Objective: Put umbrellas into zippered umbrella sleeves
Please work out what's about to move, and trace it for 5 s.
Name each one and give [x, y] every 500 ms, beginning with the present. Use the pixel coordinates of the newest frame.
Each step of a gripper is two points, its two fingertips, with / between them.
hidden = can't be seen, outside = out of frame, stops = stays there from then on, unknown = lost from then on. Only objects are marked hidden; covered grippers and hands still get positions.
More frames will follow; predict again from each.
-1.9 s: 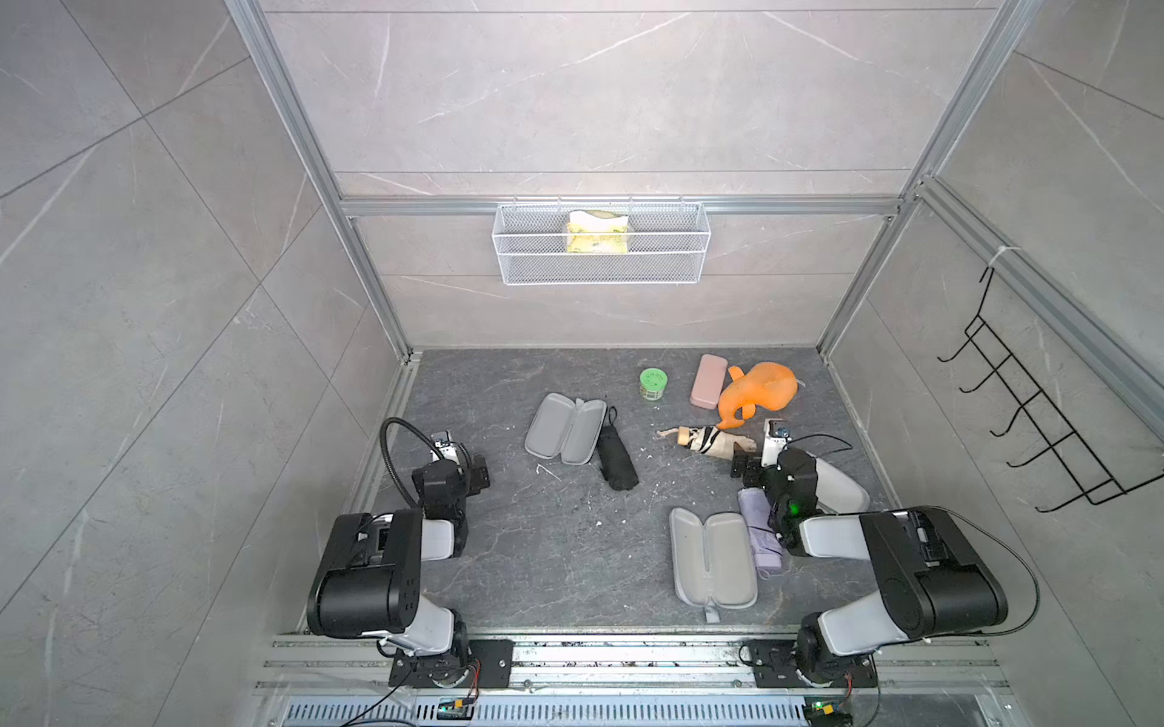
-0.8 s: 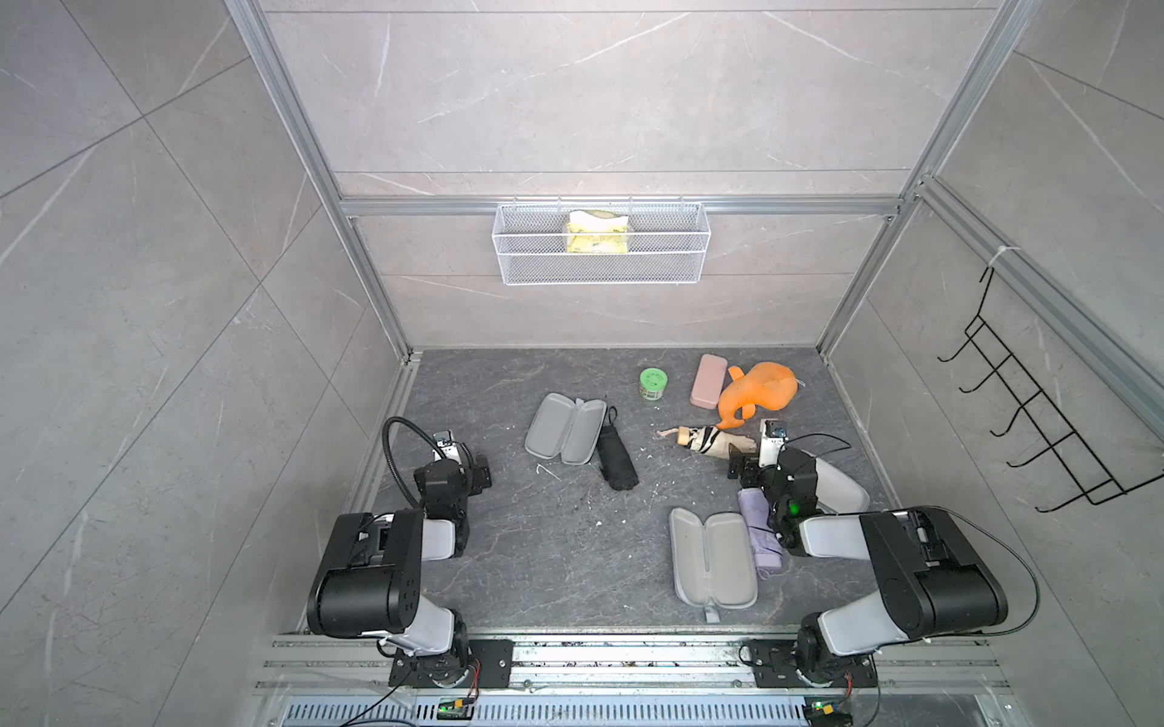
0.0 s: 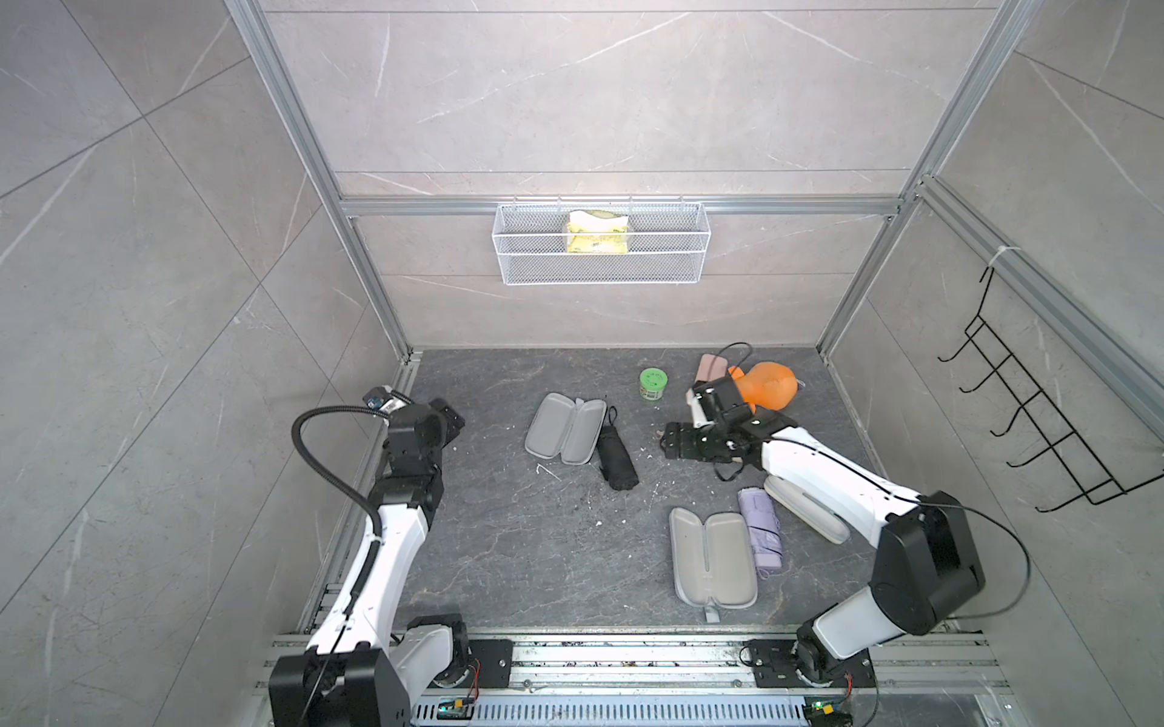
black zippered sleeve with grey lining: [566, 429] [566, 429] [569, 430] [585, 454] [607, 494] [615, 518] [613, 516] [613, 524] [611, 533] [617, 543] [618, 547]
black folded umbrella: [615, 454] [615, 454] [616, 456] [617, 474] [617, 504] [621, 527] [633, 534] [616, 537] [603, 525] [602, 535] [602, 547]
robot's left gripper: [412, 429]/[444, 402] [491, 416]/[514, 405] [537, 420]/[551, 415] [539, 439]/[539, 439] [578, 498]/[579, 497] [571, 537]/[583, 527] [542, 495]/[557, 480] [562, 494]/[569, 487] [571, 492]/[572, 491] [573, 502]/[574, 501] [575, 503]/[576, 503]
robot's right gripper: [663, 443]/[701, 446] [601, 474]/[639, 462] [605, 473]/[637, 462] [628, 472]/[648, 466] [610, 502]/[628, 488] [623, 542]/[638, 530] [641, 544]/[653, 530] [625, 552]/[635, 538] [608, 533]/[618, 521] [605, 545]/[617, 535] [592, 563]/[620, 547]

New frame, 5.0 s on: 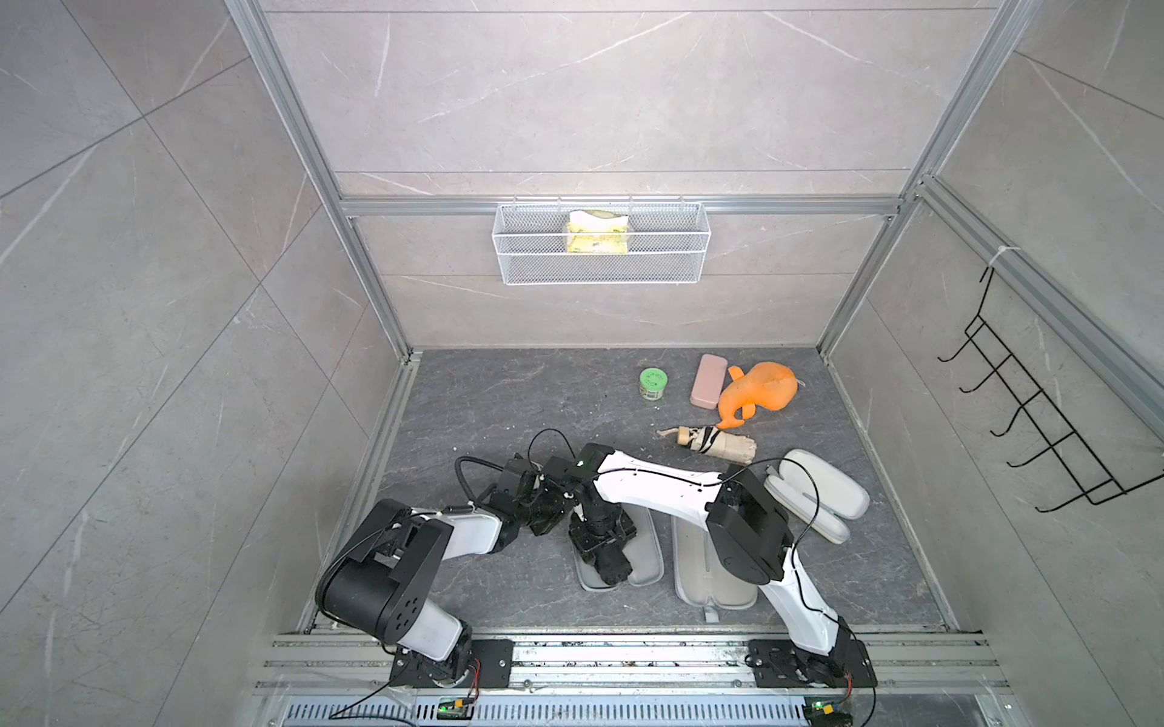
black zippered sleeve with grey lining: [618, 547] [617, 549] [615, 550] [615, 551] [615, 551] [606, 551] [601, 553] [607, 553] [612, 551] [602, 534] [595, 500]
robot's left gripper: [575, 503]/[576, 503] [565, 513]/[575, 499] [575, 549]/[585, 537] [575, 549]/[587, 534] [571, 540]/[589, 523] [579, 542]/[588, 535] [565, 530]/[577, 515] [580, 551]/[597, 538] [590, 551]/[606, 541] [587, 534]/[598, 525] [577, 502]/[587, 494]
robot's right gripper: [592, 563]/[620, 547] [583, 557]/[619, 544] [583, 569]/[616, 563] [587, 559]/[624, 555] [632, 532]/[668, 533] [601, 543]/[633, 548] [569, 538]/[595, 547] [596, 542]/[604, 545] [629, 536]/[646, 541] [605, 535]/[619, 539] [597, 509]/[619, 514]

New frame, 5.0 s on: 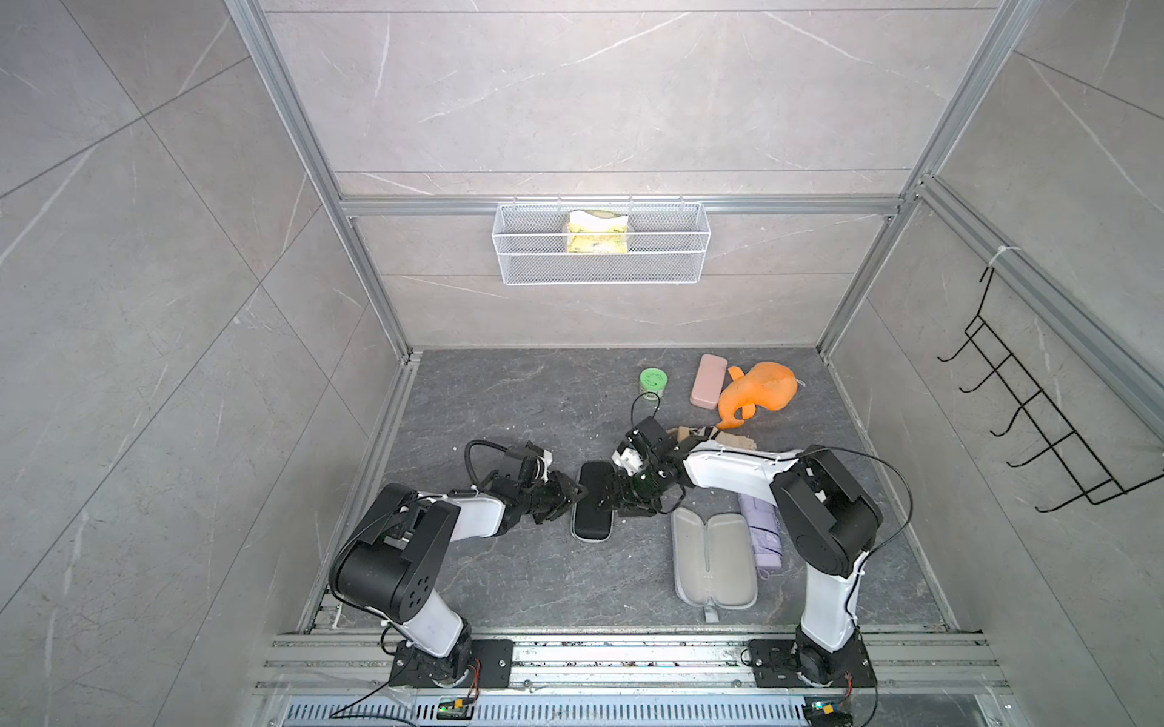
black zippered sleeve with grey lining: [595, 500] [598, 500] [601, 500] [599, 497] [584, 484] [584, 472] [583, 467] [583, 463] [585, 459] [583, 454] [578, 437]
robot's left gripper: [577, 502]/[587, 494] [581, 506]/[588, 498] [587, 506]/[591, 498] [567, 510]/[580, 485] [582, 476]/[591, 458] [586, 460]/[590, 450] [586, 457]/[592, 436] [579, 459]/[589, 441] [584, 450]/[588, 443] [584, 444]/[588, 438] [573, 423]/[576, 417]
robot's right gripper: [597, 509]/[619, 514] [601, 518]/[620, 526] [601, 513]/[608, 519] [600, 509]/[606, 514] [583, 495]/[588, 501] [586, 494]/[596, 510] [580, 489]/[583, 497] [576, 488]/[586, 495] [578, 487]/[603, 495] [586, 498]/[604, 498] [618, 477]/[640, 466]

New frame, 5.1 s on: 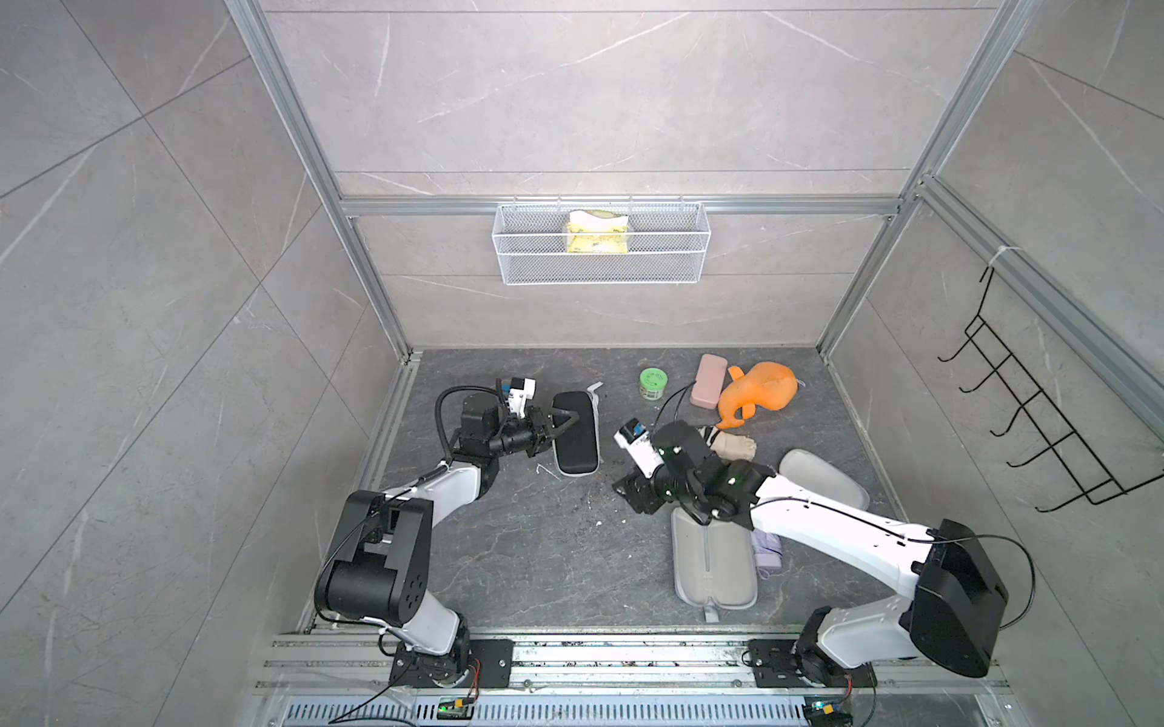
robot's left gripper: [574, 423]/[577, 417] [581, 427]/[584, 421] [583, 429]/[586, 425] [584, 434]/[588, 429] [583, 433]/[588, 429] [583, 432]/[588, 429] [583, 431]/[588, 429] [578, 424]/[583, 421] [570, 430]/[576, 426] [550, 403]/[555, 399] [563, 400]/[567, 395]
robot's right gripper: [614, 487]/[635, 469] [592, 482]/[604, 462] [602, 470]/[611, 455] [599, 472]/[606, 458] [601, 483]/[608, 464] [596, 491]/[604, 472] [596, 484]/[599, 477] [596, 486]/[597, 485] [574, 499]/[576, 497] [552, 495]/[574, 481] [594, 449]/[611, 453]

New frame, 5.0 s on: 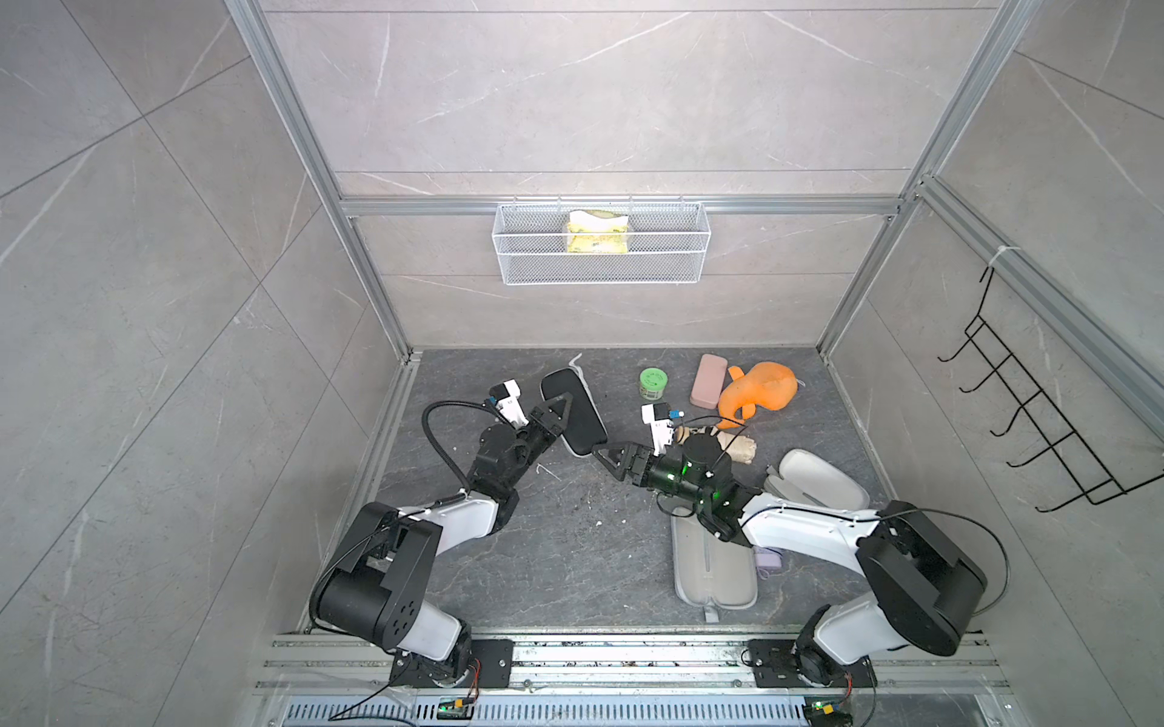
black zippered sleeve with grey lining: [575, 411] [595, 399] [596, 408] [591, 424] [588, 430] [584, 429] [585, 424] [582, 415] stops
robot's left gripper: [566, 400]/[570, 395] [589, 391]/[593, 384] [560, 393]/[568, 375] [554, 413]/[570, 395] [543, 424]/[565, 407] [548, 422]/[565, 405] [569, 409]/[574, 403] [560, 400]/[565, 394] stops
robot's right gripper: [593, 449]/[609, 453] [600, 427]/[608, 432] [616, 430]/[618, 433] [613, 440]/[615, 445] [610, 446]/[612, 451] [608, 443]/[609, 446] [608, 439]/[608, 444] [638, 452]/[645, 449] [616, 454]/[628, 441] [621, 444]/[629, 434] [622, 441]/[623, 439]

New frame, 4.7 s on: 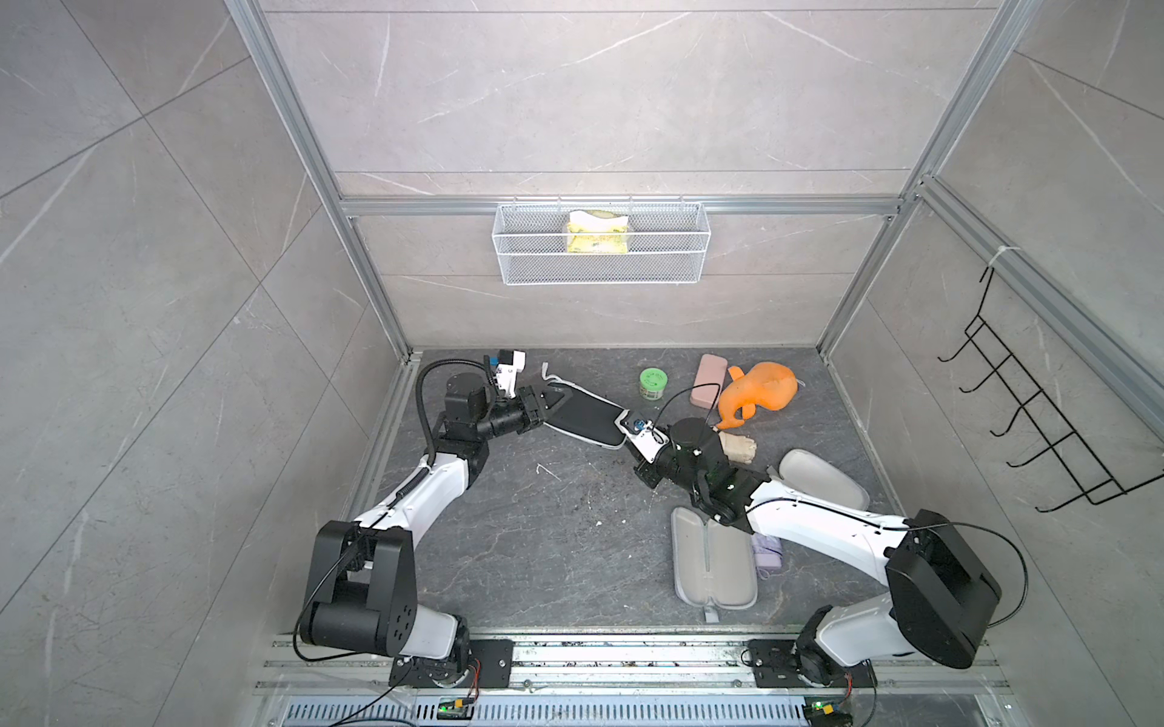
black zippered sleeve with grey lining: [586, 413] [584, 414] [581, 420] [575, 420] [580, 417] [592, 409] [590, 391] [589, 390] [589, 389] [588, 396] [584, 406]
robot's left gripper: [566, 399]/[571, 393] [564, 400]/[570, 394] [568, 411]/[573, 405] [552, 403]/[557, 395] [563, 404]/[565, 395] [568, 394]/[569, 385] [572, 376]/[574, 369] [572, 378]/[574, 370] [570, 391]/[573, 376] [554, 413]/[563, 396] [572, 407]/[576, 401]
robot's right gripper: [622, 442]/[628, 435] [622, 444]/[622, 443] [604, 480]/[605, 479] [580, 477]/[601, 461] [611, 433]/[632, 438] [609, 410]/[615, 415] [613, 391]/[616, 395] [613, 391]/[617, 397] [609, 390]/[611, 394] stops

